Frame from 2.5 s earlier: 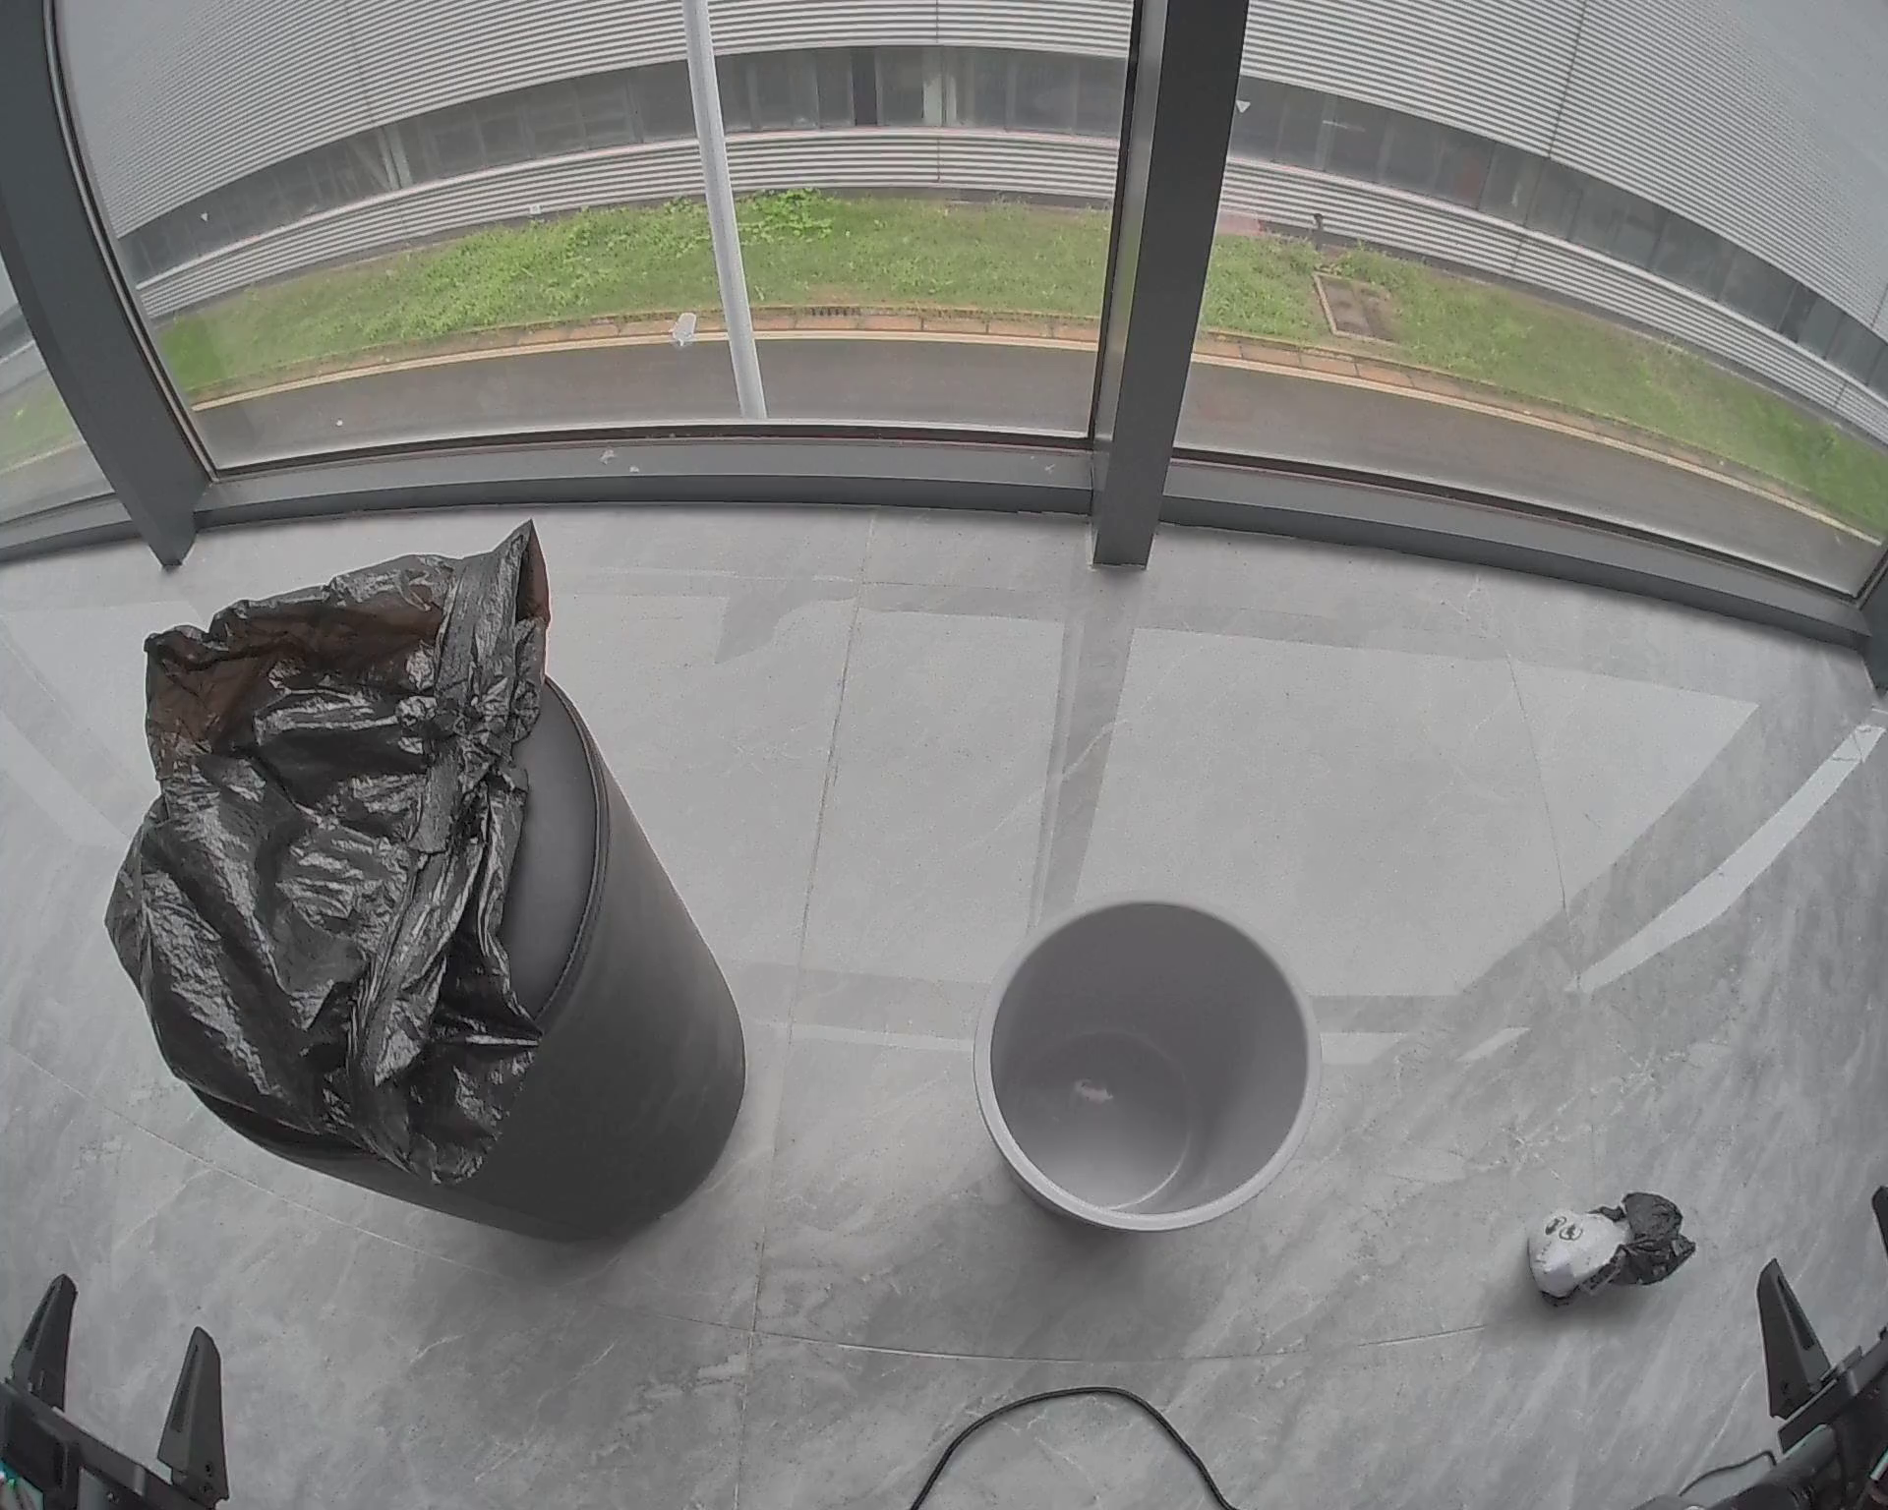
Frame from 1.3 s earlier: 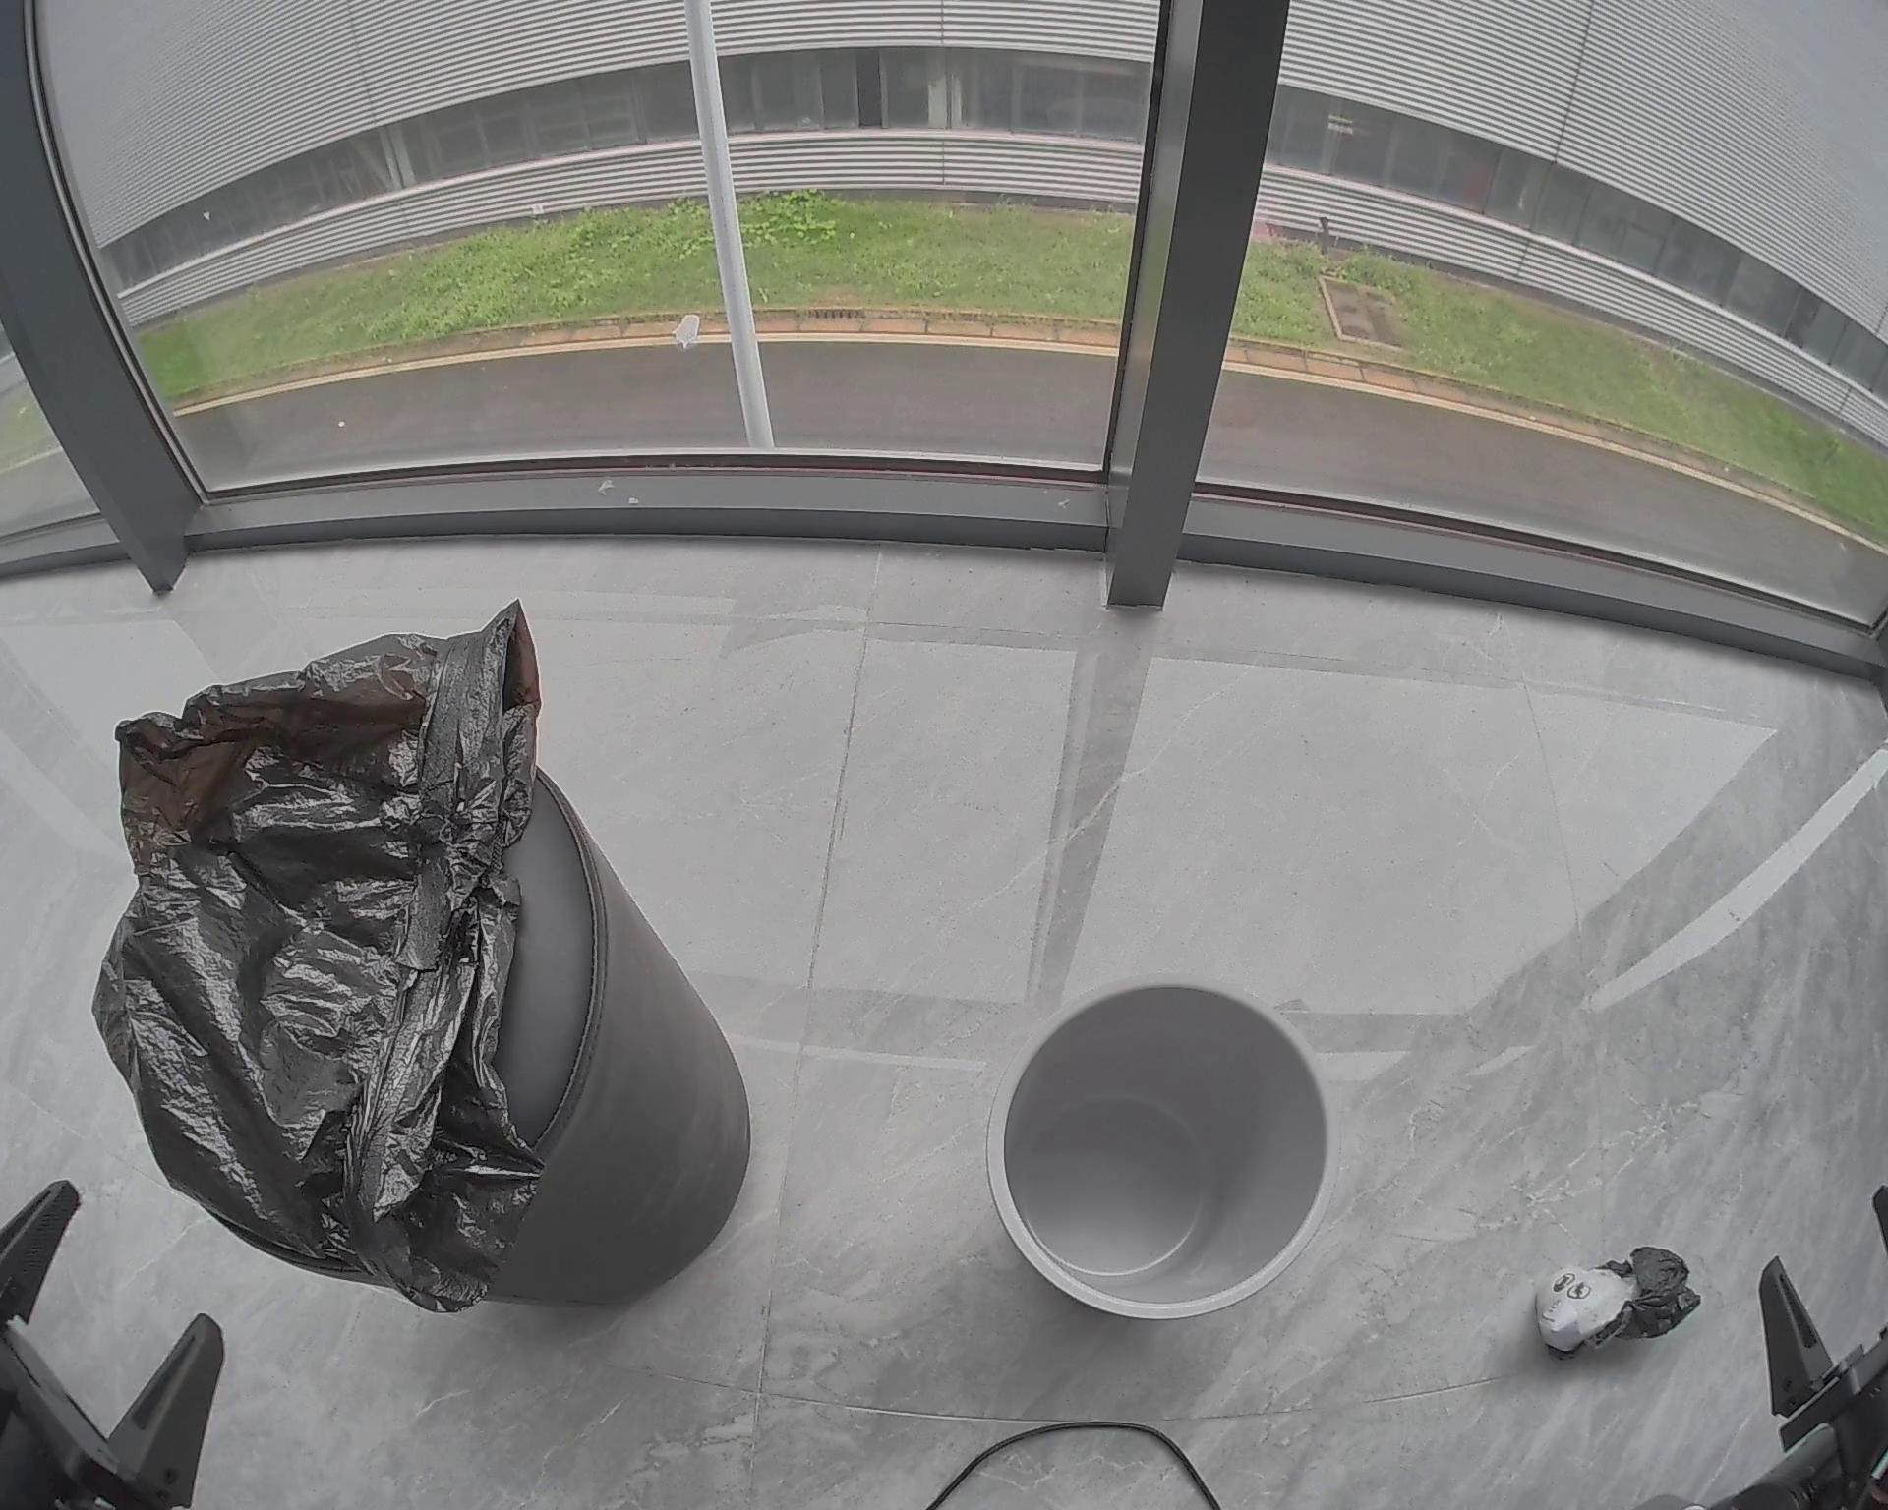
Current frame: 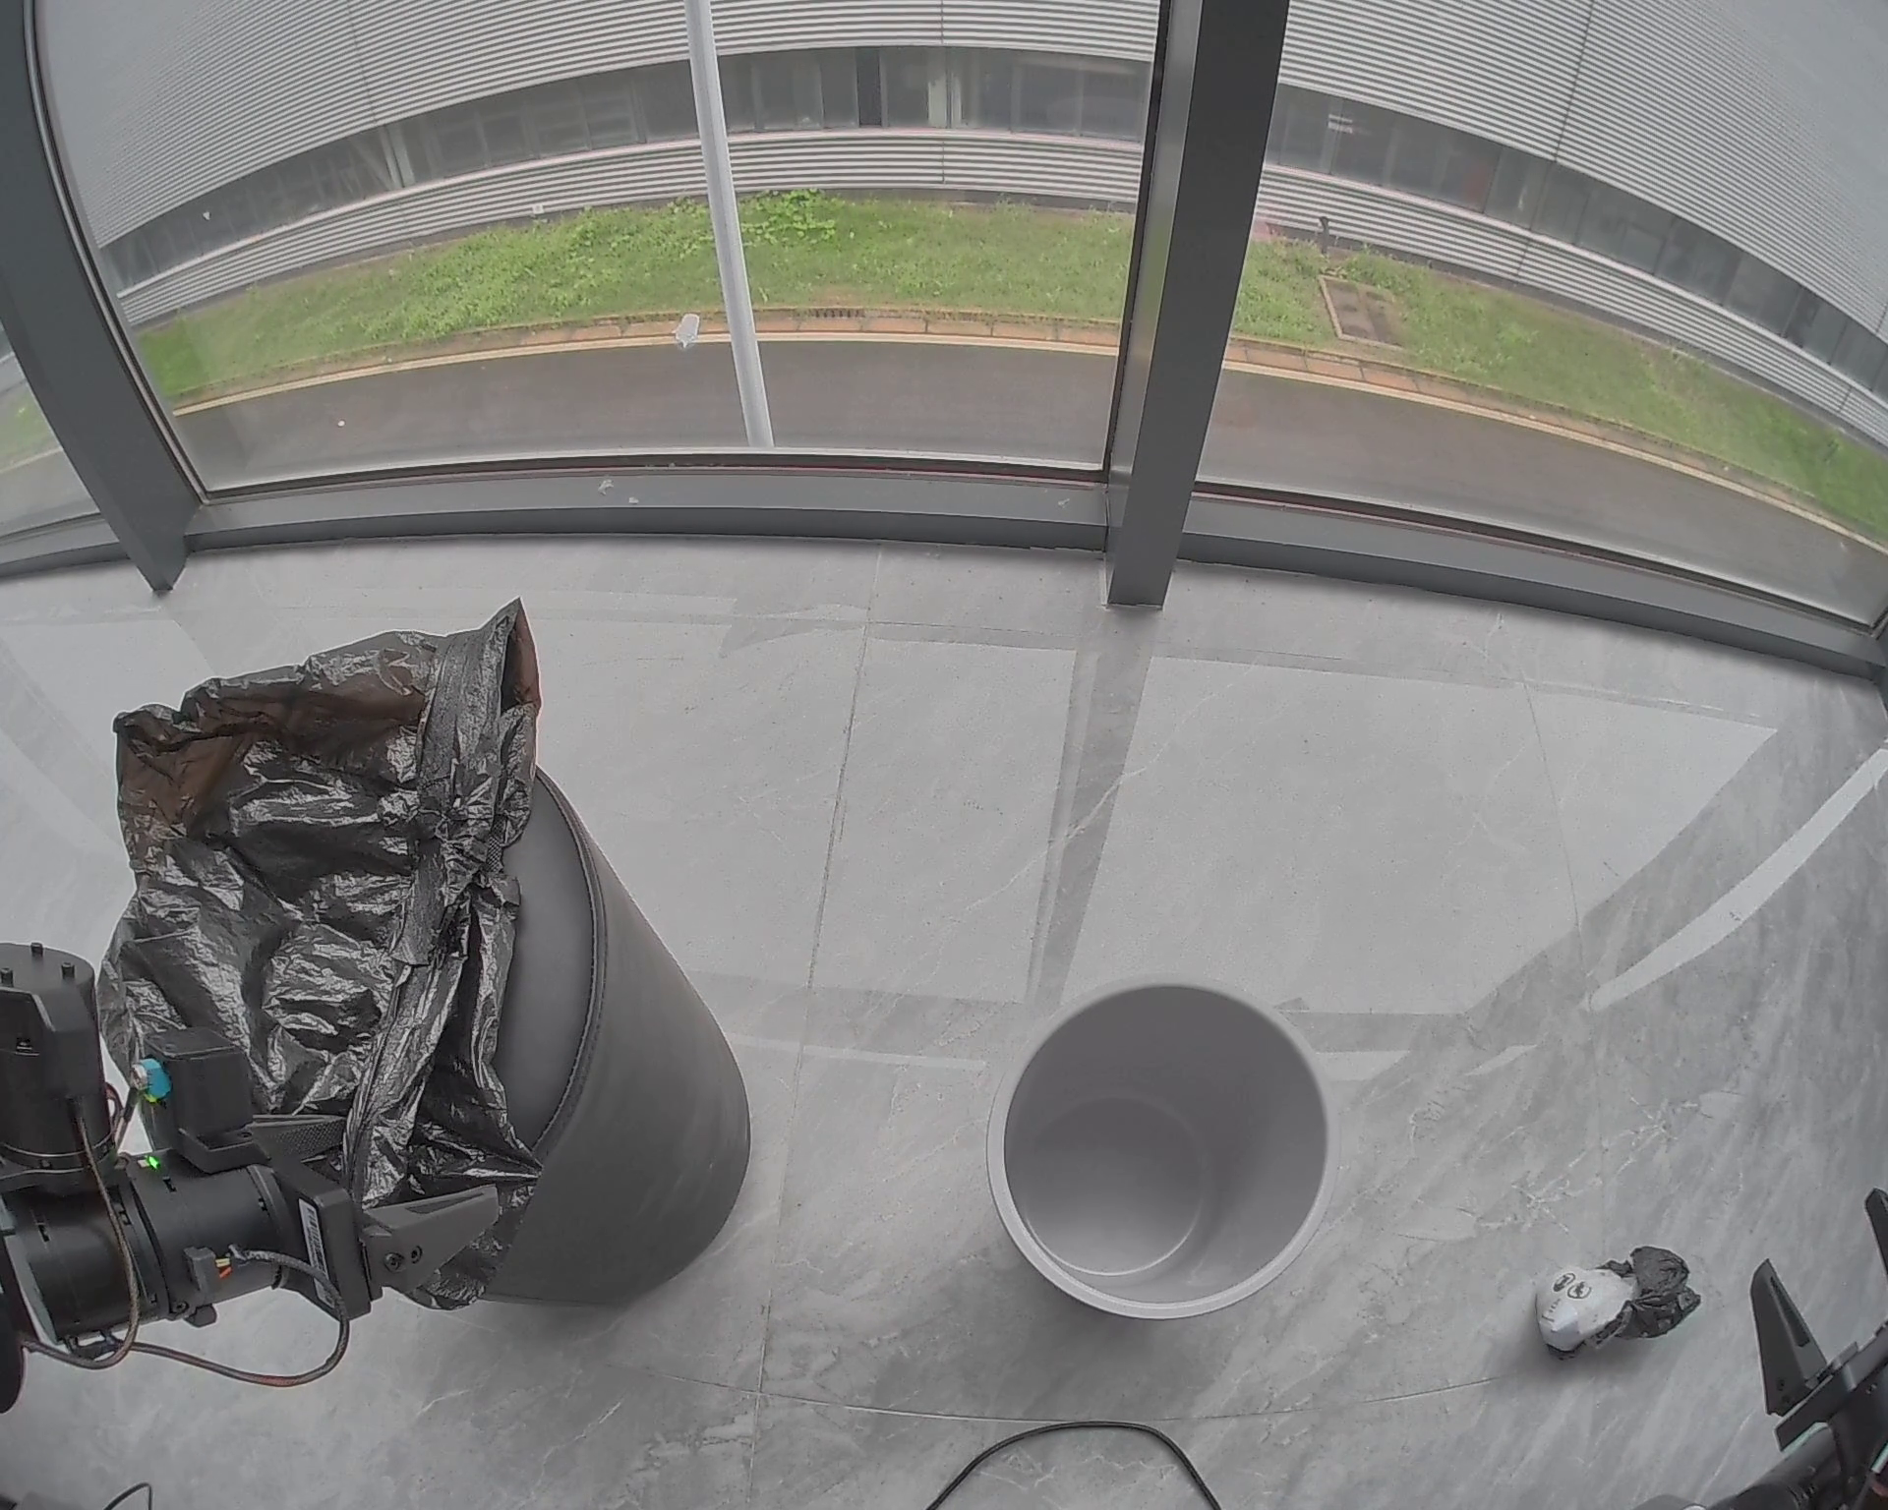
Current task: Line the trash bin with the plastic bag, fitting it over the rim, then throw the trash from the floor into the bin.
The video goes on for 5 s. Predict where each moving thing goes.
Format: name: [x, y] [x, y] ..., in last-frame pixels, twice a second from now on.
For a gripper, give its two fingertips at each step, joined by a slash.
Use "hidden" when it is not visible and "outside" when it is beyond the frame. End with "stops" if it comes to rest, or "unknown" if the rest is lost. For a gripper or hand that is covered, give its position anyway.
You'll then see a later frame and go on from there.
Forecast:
black plastic bag: [325, 950] [329, 952] [333, 953] [398, 861] [584, 811] [569, 746] [552, 660] [581, 650] [614, 678] [660, 678] [799, 723]
robot's left gripper: [352, 1127]/[491, 1196] [377, 1136]/[481, 1182] [422, 1167]/[429, 1170] [443, 809]/[450, 815] [482, 651]/[490, 659] [472, 546]/[479, 553] [488, 445]/[495, 451] [505, 414]/[512, 419] [561, 453]/[568, 459] [582, 440]/[589, 446] [643, 443]/[650, 446]
robot's right gripper: [1779, 1260]/[1880, 1194] [1780, 1260]/[1880, 1194] [1780, 1260]/[1881, 1194] [1767, 1266]/[1870, 1199] [1720, 1291]/[1825, 1203] [1795, 968]/[1863, 871] [1287, 741]/[1407, 658] [829, 931]/[953, 813] [739, 840]/[876, 733] [831, 758]/[881, 729] [979, 715]/[986, 712]

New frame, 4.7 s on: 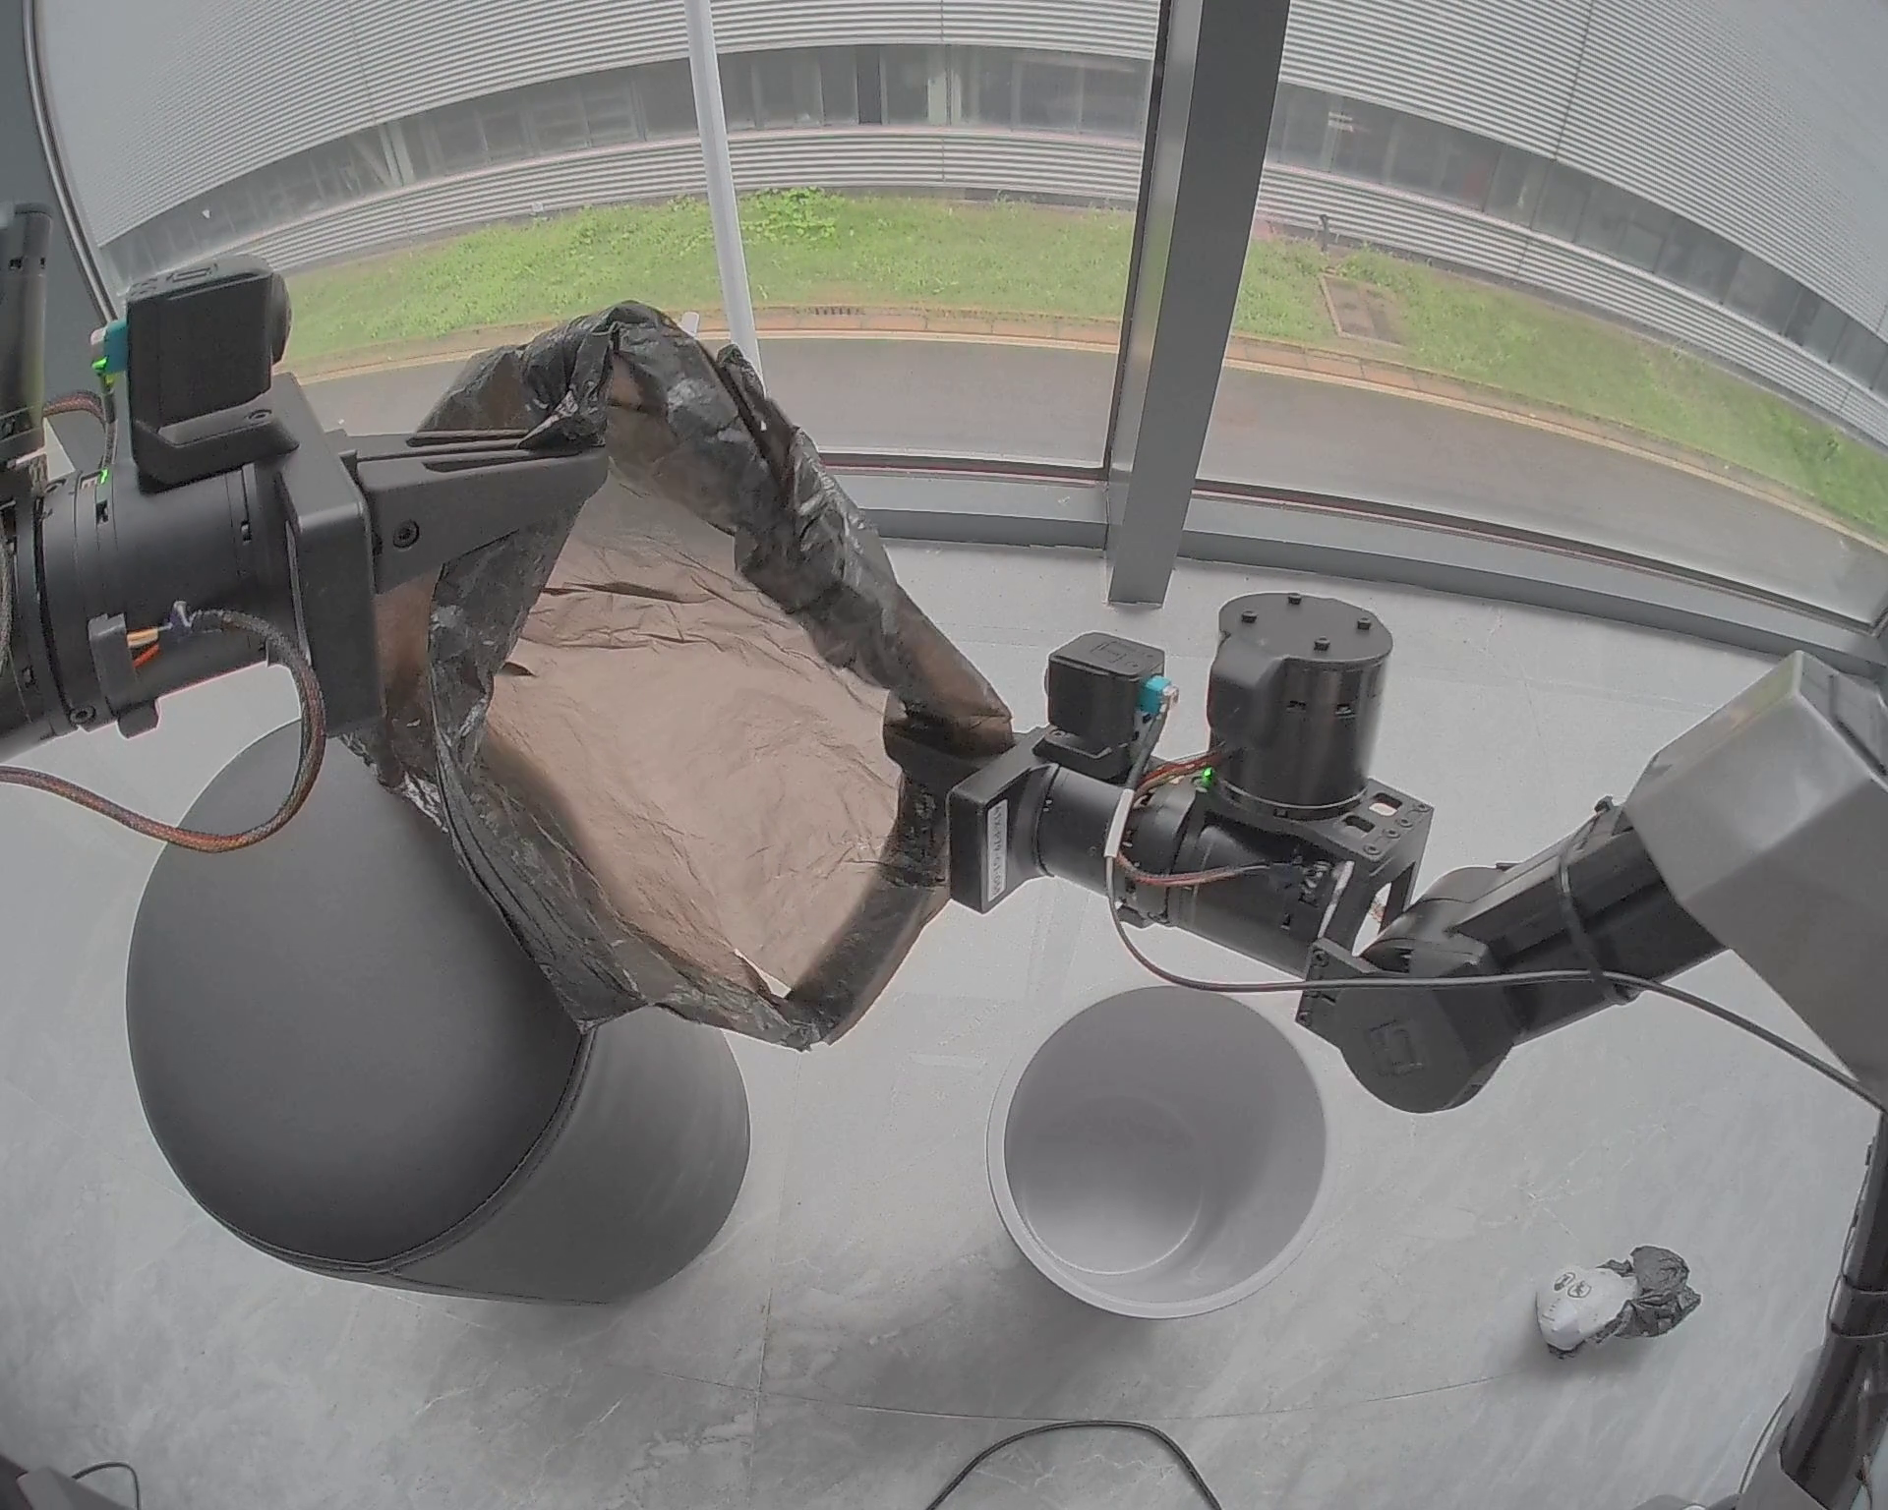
black plastic bag: [679, 678] [879, 752] [1030, 967] [1054, 1098] [1047, 1142] [1060, 1136] [1074, 1129] [1121, 1146] [1149, 1149] stops
robot's left gripper: [588, 444]/[595, 449] [734, 446]/[740, 447] [879, 665]/[884, 666] [903, 852]/[908, 853] [934, 921]/[938, 922] [966, 930]/[971, 931] [994, 949]/[998, 950] [1024, 982]/[1028, 983] [1082, 1001]/[1087, 1003] [1116, 1030]/[1121, 1031] [1089, 1027]/[1094, 1028]
robot's right gripper: [893, 722]/[899, 718] [1065, 812]/[1071, 809] [1242, 981]/[1246, 977] [1212, 1157]/[1217, 1153] [1138, 1225]/[1143, 1224] [1191, 1155]/[1196, 1156] [1212, 1179]/[1217, 1180] [1307, 1156]/[1313, 1155] [1320, 1125]/[1325, 1125] [1340, 1136]/[1345, 1135] [1331, 1151]/[1360, 1147]

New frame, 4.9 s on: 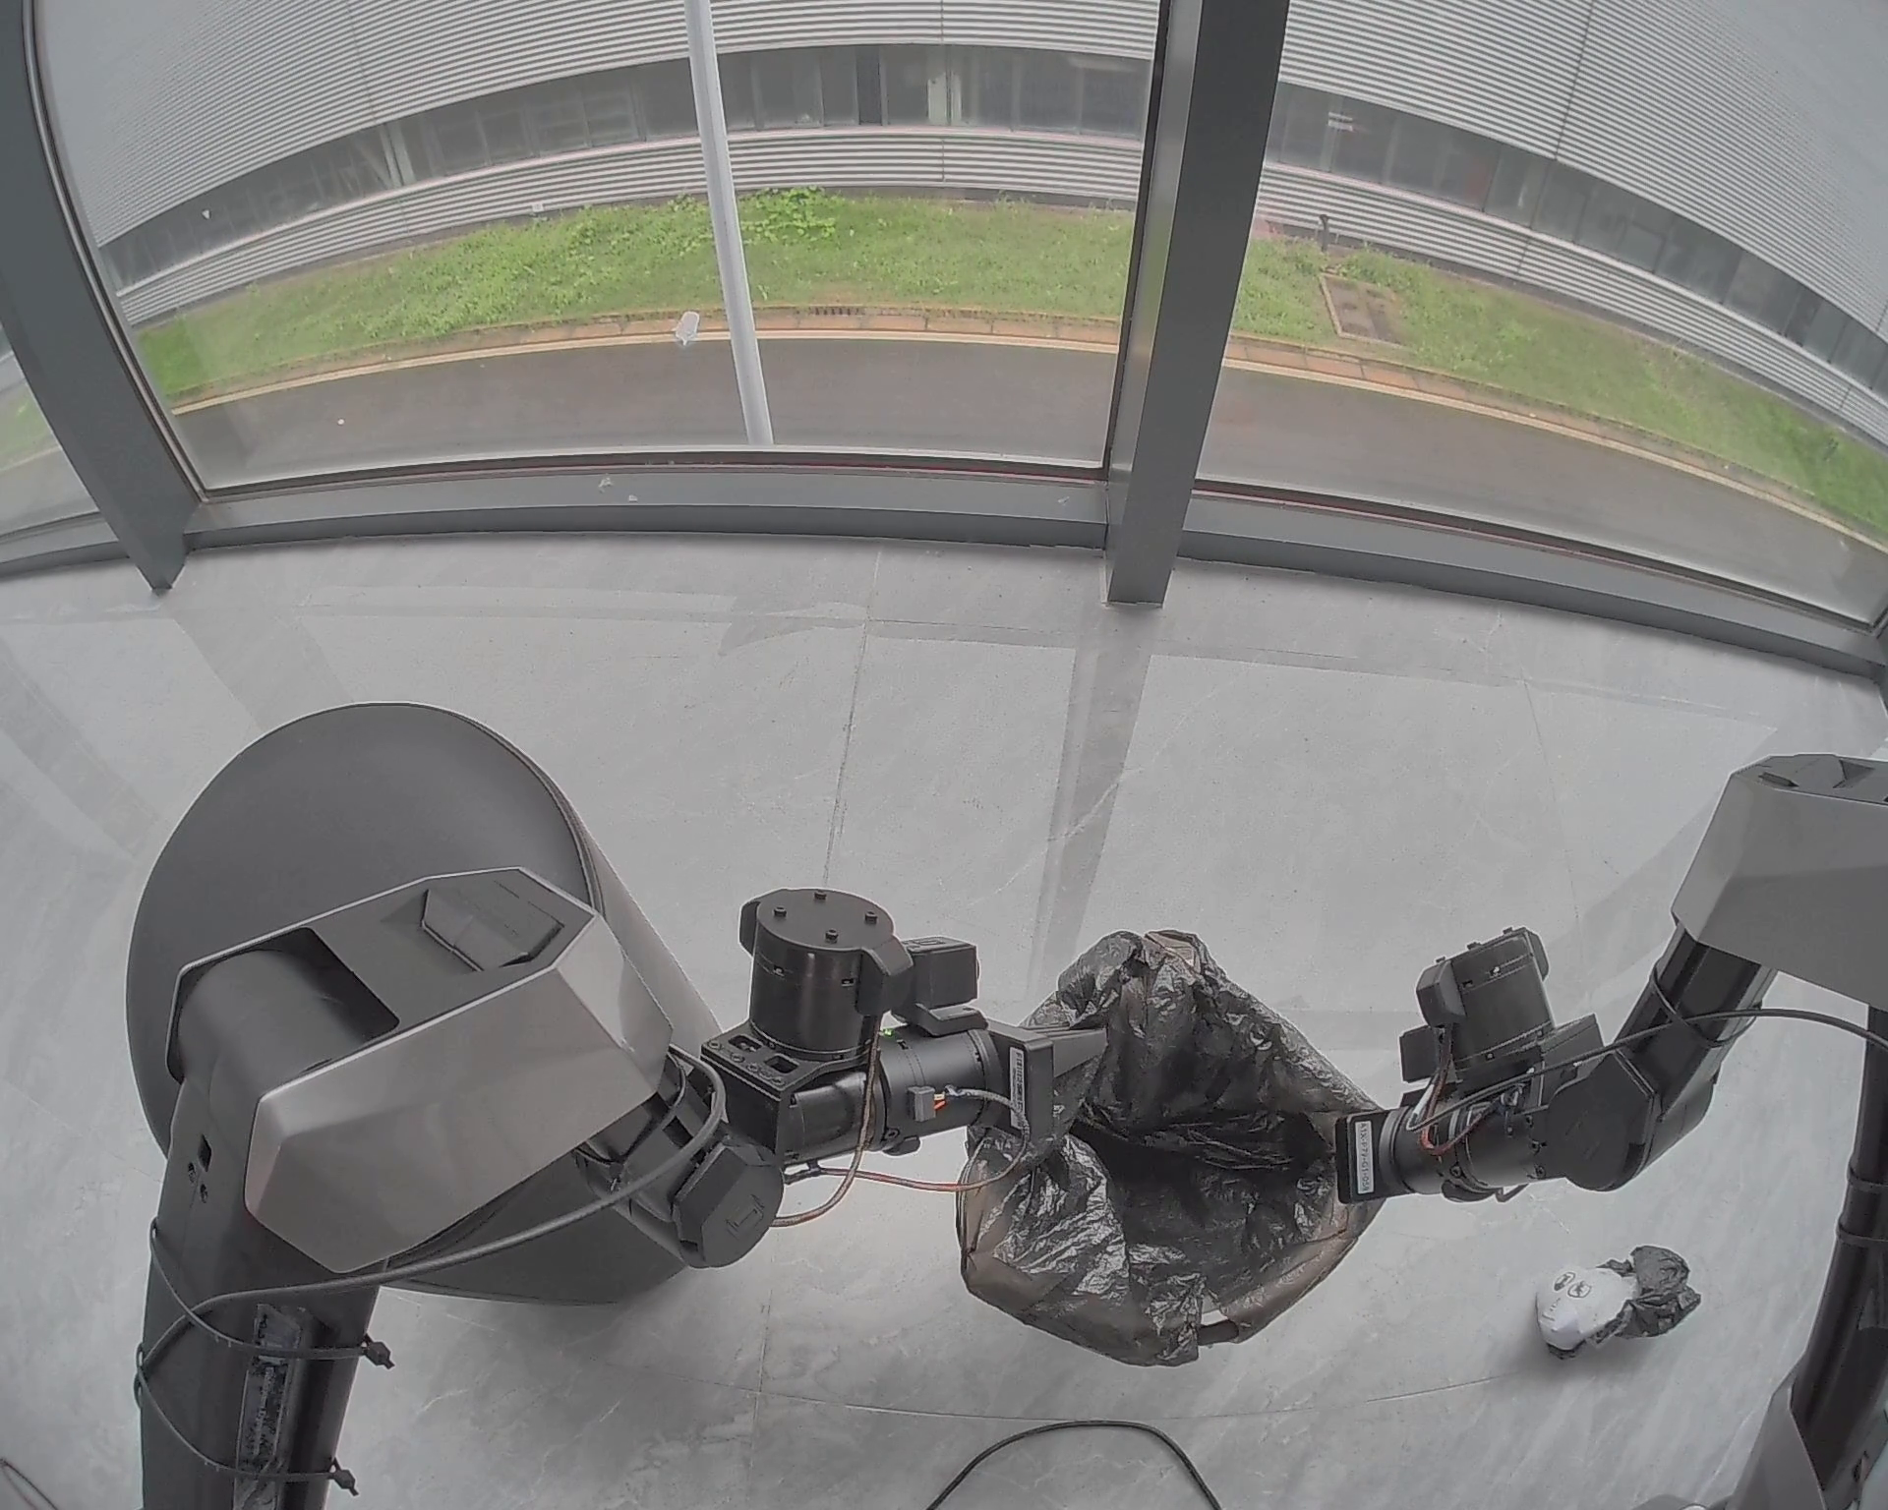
black plastic bag: [1162, 1156] [1156, 1141] [1174, 1129] [1165, 1128] [1165, 1137] [1165, 1138] [1172, 1143] [1172, 1144] [1169, 1146] [1165, 1118] [1160, 1068]
crumpled white and black trash: [1617, 1301] [1617, 1301] [1617, 1301] [1617, 1301] [1617, 1301] [1617, 1301] [1617, 1301] [1617, 1301] [1617, 1301] [1615, 1283] [1613, 1253]
robot's left gripper: [1098, 1030]/[1103, 1032] [1079, 1008]/[1084, 1009] [1077, 1021]/[1083, 1022] [1047, 1010]/[1052, 1012] [1030, 1056]/[1060, 1068] [953, 1057]/[1074, 1099] [922, 1099]/[1046, 1138] [902, 1075]/[1031, 1109] [873, 1079]/[999, 1114] [881, 1070]/[1009, 1106] [922, 1076]/[1060, 1084]
robot's right gripper: [1341, 1150]/[1349, 1149] [1314, 1132]/[1430, 1123] [1355, 1091]/[1466, 1092] [1329, 1091]/[1441, 1089] [1334, 1089]/[1447, 1085] [1339, 1095]/[1452, 1090] [1365, 1083]/[1476, 1084] [1374, 1084]/[1483, 1086] [1376, 1079]/[1485, 1083] [1369, 1061]/[1480, 1062] [1347, 1051]/[1461, 1048]

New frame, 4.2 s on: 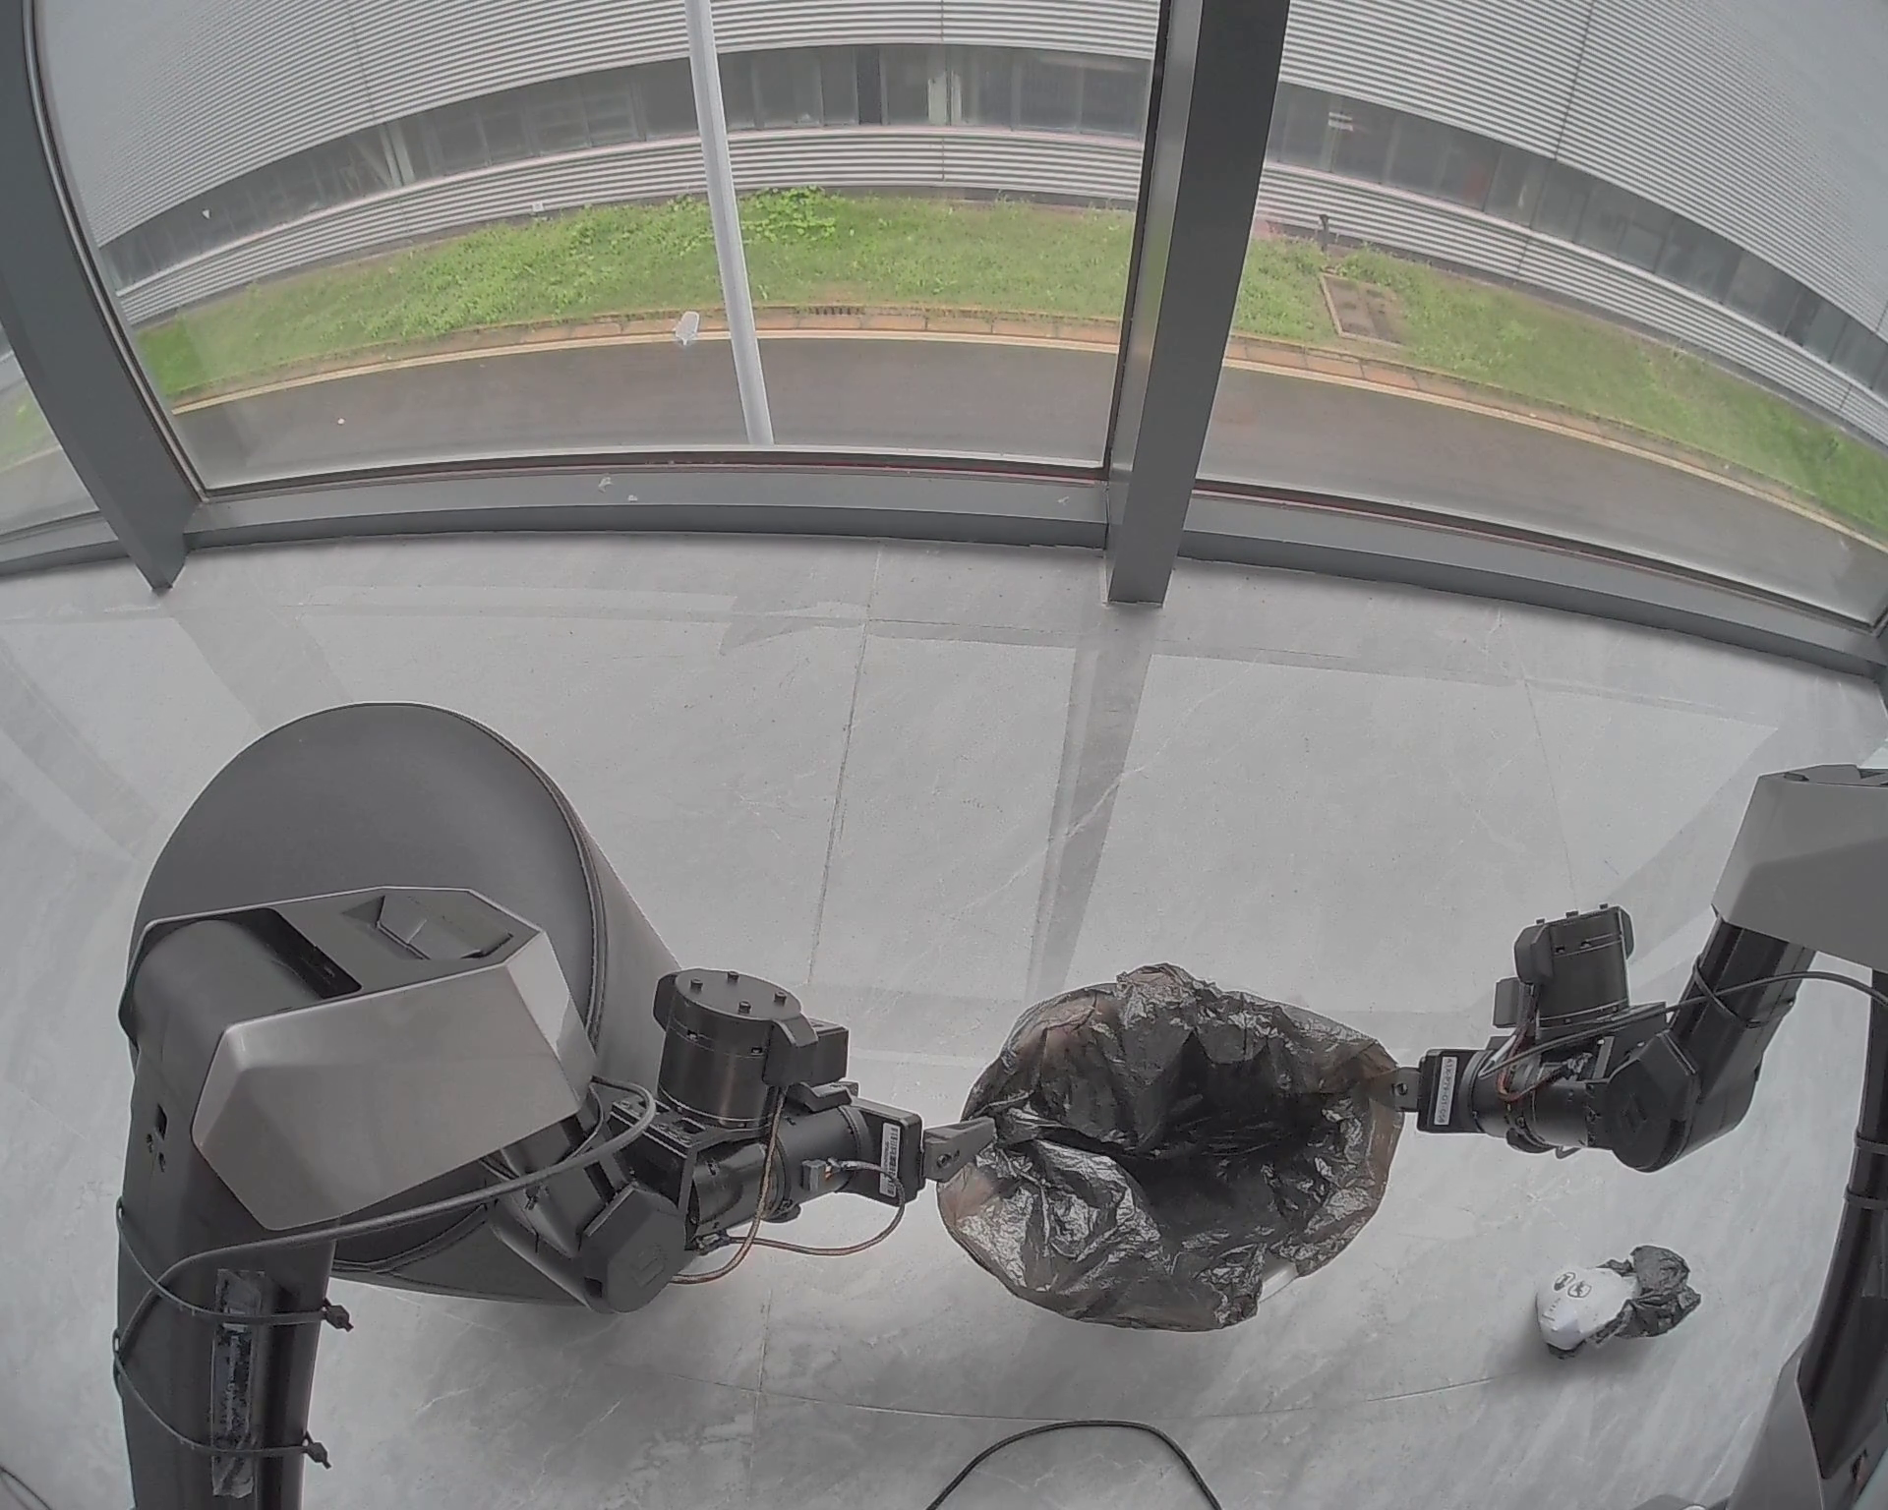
black plastic bag: [1168, 1147] [1163, 1098] [1158, 1048] [1153, 1003] [1152, 998] [1150, 994] [1149, 994] [1145, 991] [1146, 1002] stops
crumpled white and black trash: [1617, 1301] [1614, 1271] [1612, 1242] [1611, 1212] stops
robot's left gripper: [863, 1086]/[989, 1119] [900, 1076]/[1033, 1103] [922, 1083]/[1061, 1092] [921, 1049]/[1060, 1053] [917, 1044]/[1052, 1047] [843, 1022]/[971, 1016] [849, 1033]/[977, 1029] [849, 1031]/[973, 1025] [845, 1017]/[970, 1010] [845, 1010]/[971, 1003] [843, 1033]/[966, 1027]
robot's right gripper: [1377, 1076]/[1486, 1079] [1353, 1056]/[1466, 1054] [1348, 1054]/[1462, 1051] [1299, 978]/[1412, 954] [1240, 825]/[1342, 764] [1227, 837]/[1329, 773] [1204, 886]/[1308, 814] [1233, 808]/[1337, 750] [1228, 793]/[1333, 739] [1143, 810]/[1255, 746] [1173, 831]/[1285, 766]

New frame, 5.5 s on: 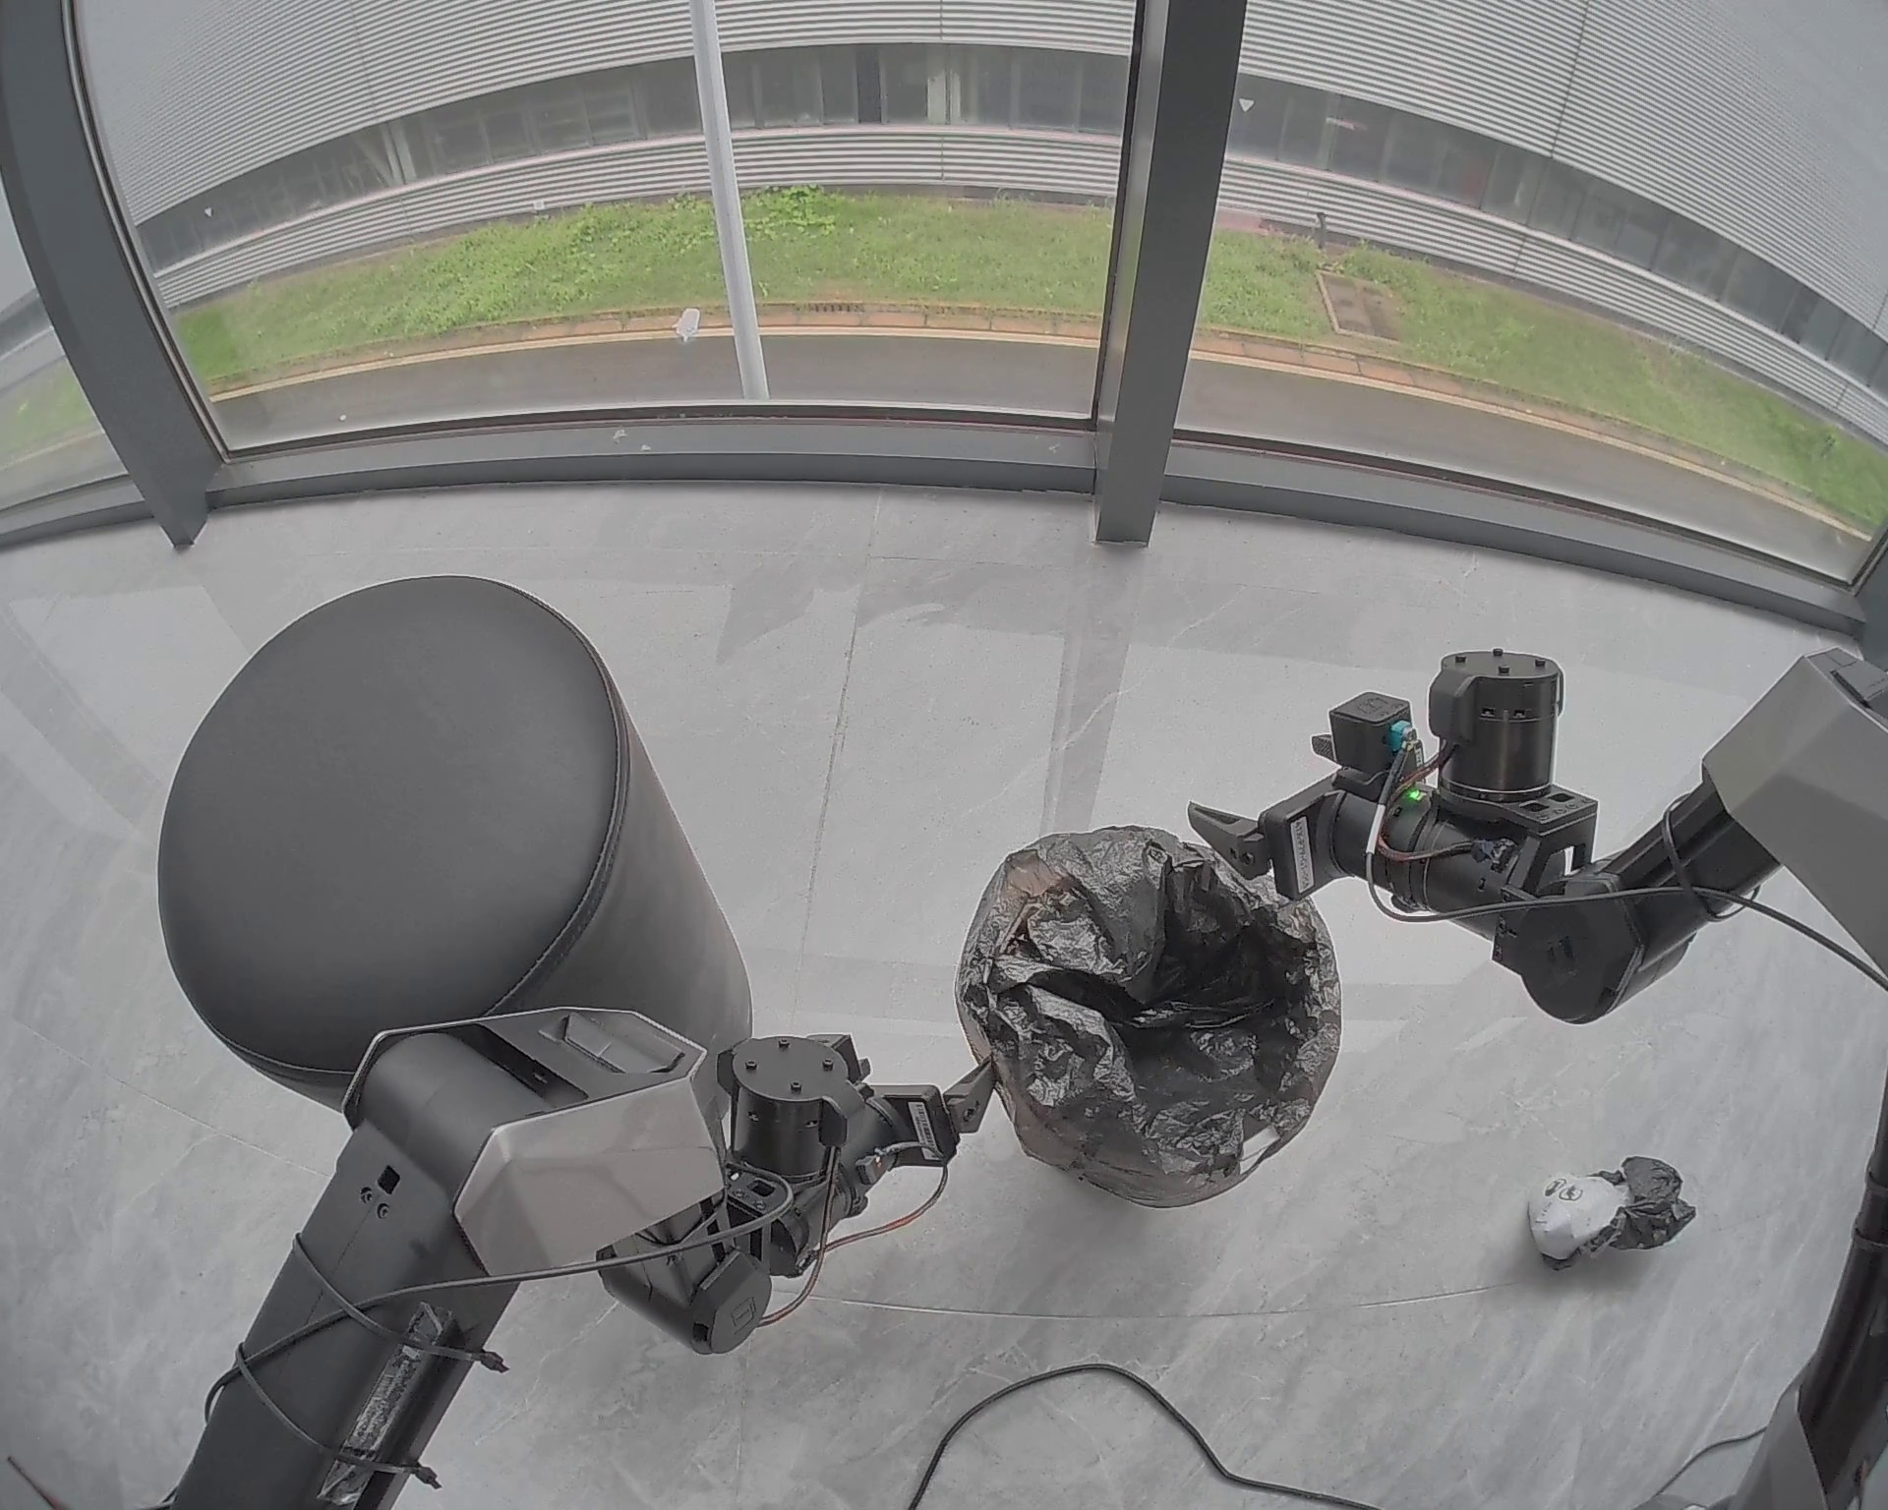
black plastic bag: [1148, 1015] [1145, 1012] [1145, 1004] [1137, 940] [1132, 895] [1131, 887] stops
crumpled white and black trash: [1611, 1212] [1611, 1212] [1609, 1205] [1604, 1158] [1601, 1126] [1600, 1120] [1599, 1115] [1599, 1115] [1599, 1115] [1595, 1117] [1584, 1124]
robot's left gripper: [874, 1060]/[992, 1058] [847, 1087]/[972, 1088] [886, 1001]/[1019, 990] [912, 979]/[1044, 944] [919, 914]/[1046, 864] [896, 873]/[1024, 811] [843, 817]/[969, 744] [836, 841]/[962, 771] [849, 887]/[977, 825] [870, 914]/[1000, 858] [875, 922]/[1006, 867]
robot's right gripper: [1201, 800]/[1318, 739] [1231, 822]/[1348, 763] [1301, 895]/[1412, 840] [1411, 928]/[1516, 888] [1524, 967]/[1619, 924] [1611, 1011]/[1699, 978] [1676, 1065]/[1756, 1041] [1676, 1056]/[1742, 1003] [1671, 1051]/[1718, 984] [1658, 1081]/[1700, 1013] [1623, 1145]/[1663, 1079]

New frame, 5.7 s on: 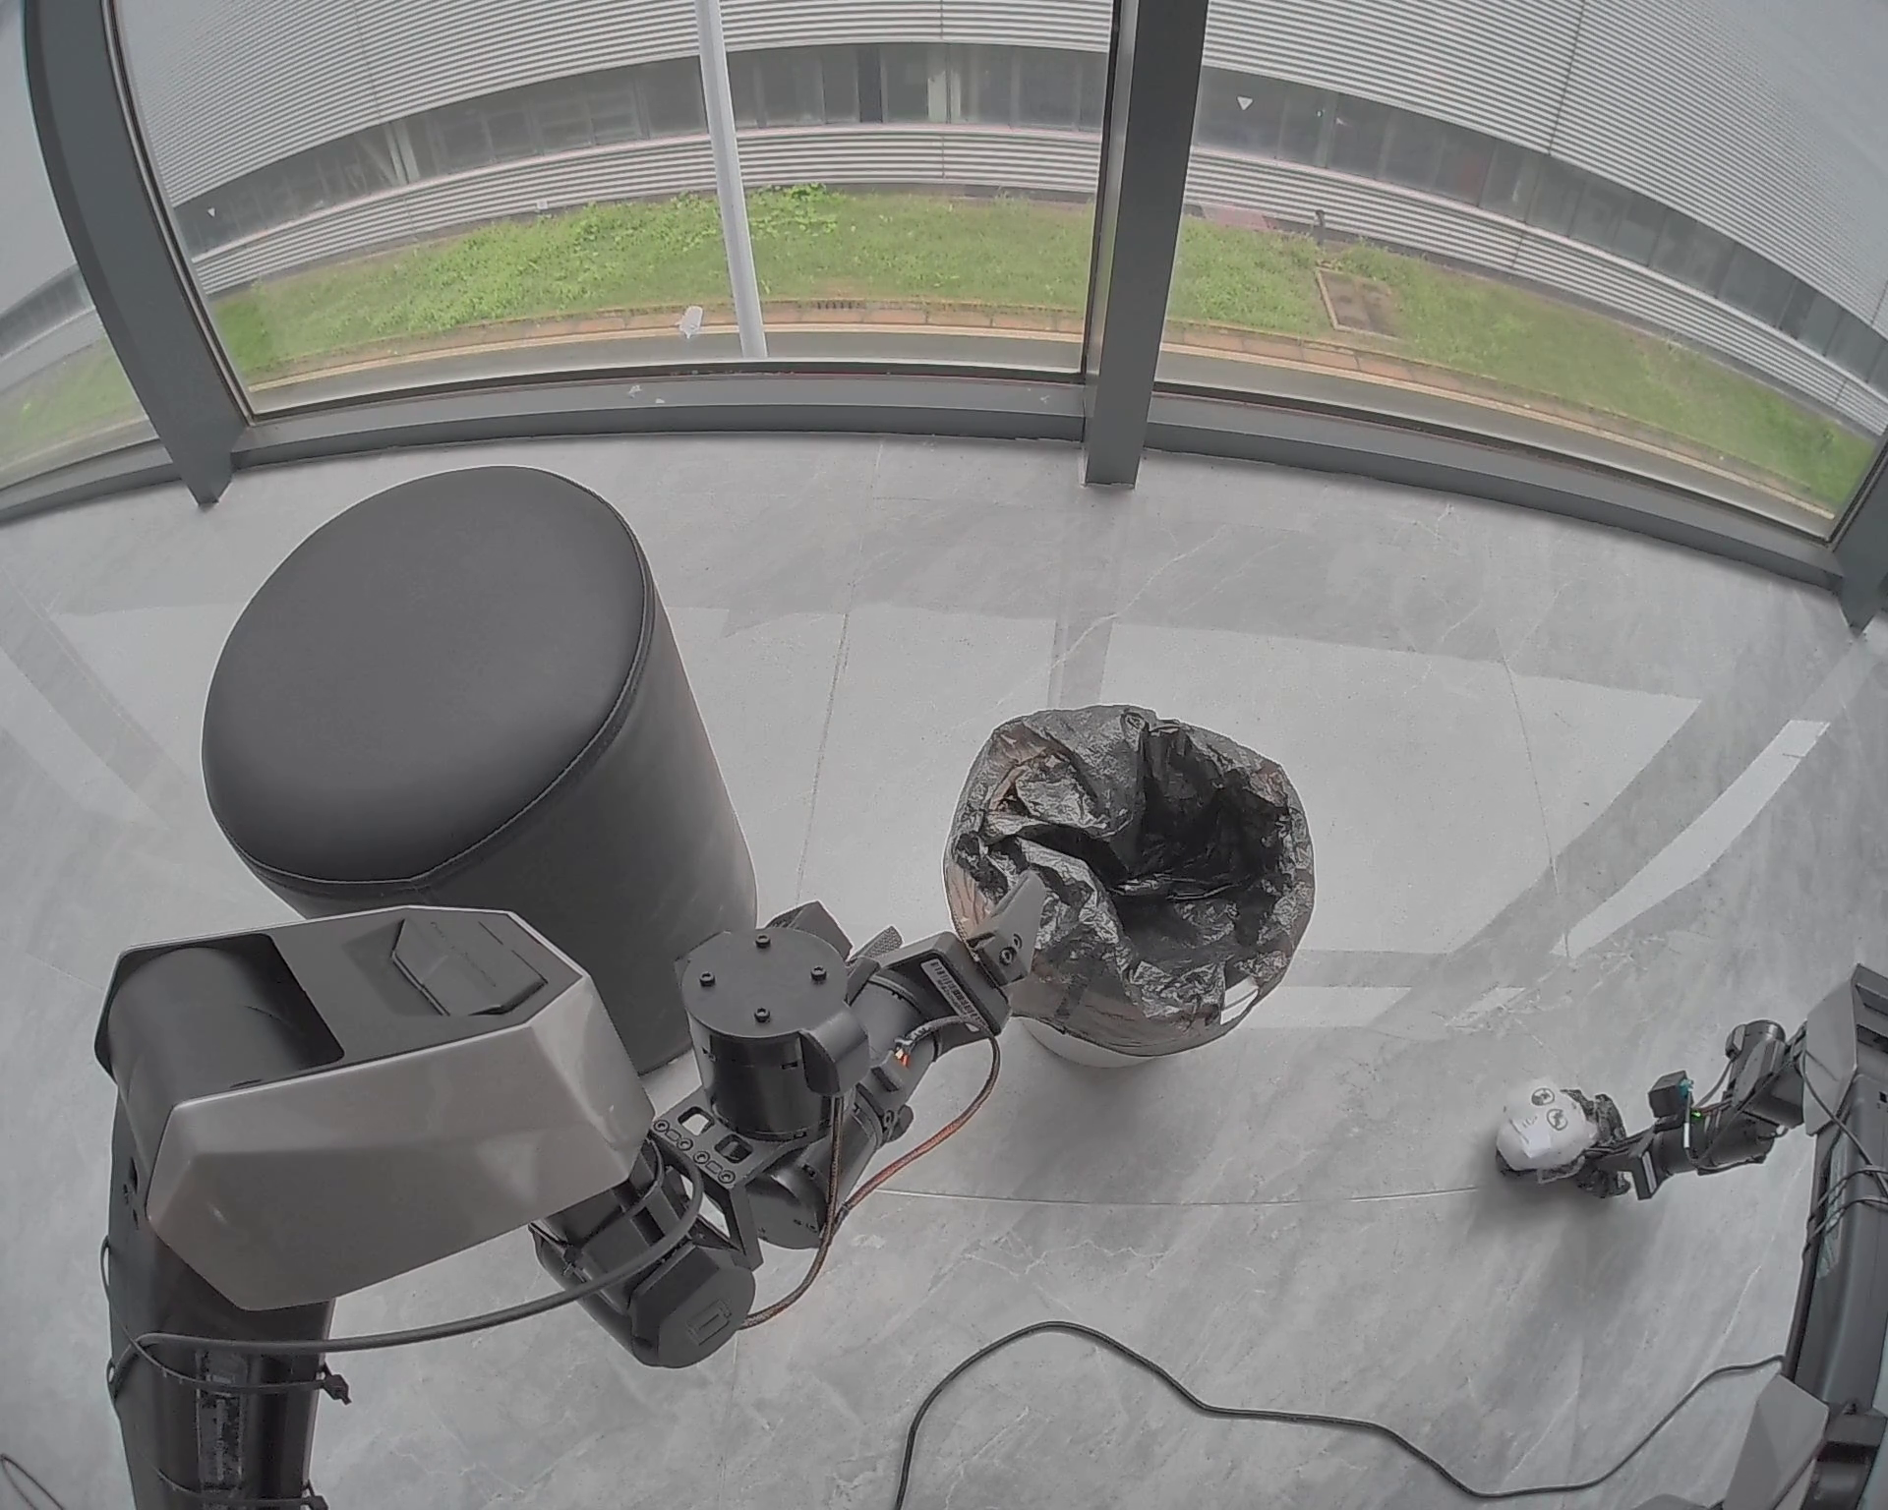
crumpled white and black trash: [1569, 1132] [1652, 1074] [1619, 772] [1353, 695] [1145, 767] [1119, 778] [1133, 815] [1146, 848] stops
robot's left gripper: [903, 931]/[1034, 879] [919, 909]/[1052, 856] [831, 755]/[959, 686] [755, 629]/[888, 563] [684, 615]/[818, 545] [688, 623]/[822, 554] [684, 643]/[819, 576] [691, 656]/[827, 592] [688, 658]/[822, 594] [635, 676]/[765, 611] [634, 678]/[764, 614]
robot's right gripper: [1604, 1158]/[1609, 1152] [1689, 1092]/[1691, 1091] [1729, 762]/[1732, 762] [1323, 676]/[1326, 674] [1170, 765]/[1174, 761] [1193, 759]/[1197, 755] [1200, 832]/[1203, 826] [1198, 845]/[1259, 756] [1166, 869]/[1170, 861] [1151, 899]/[1154, 894] [1166, 825]/[1169, 821]

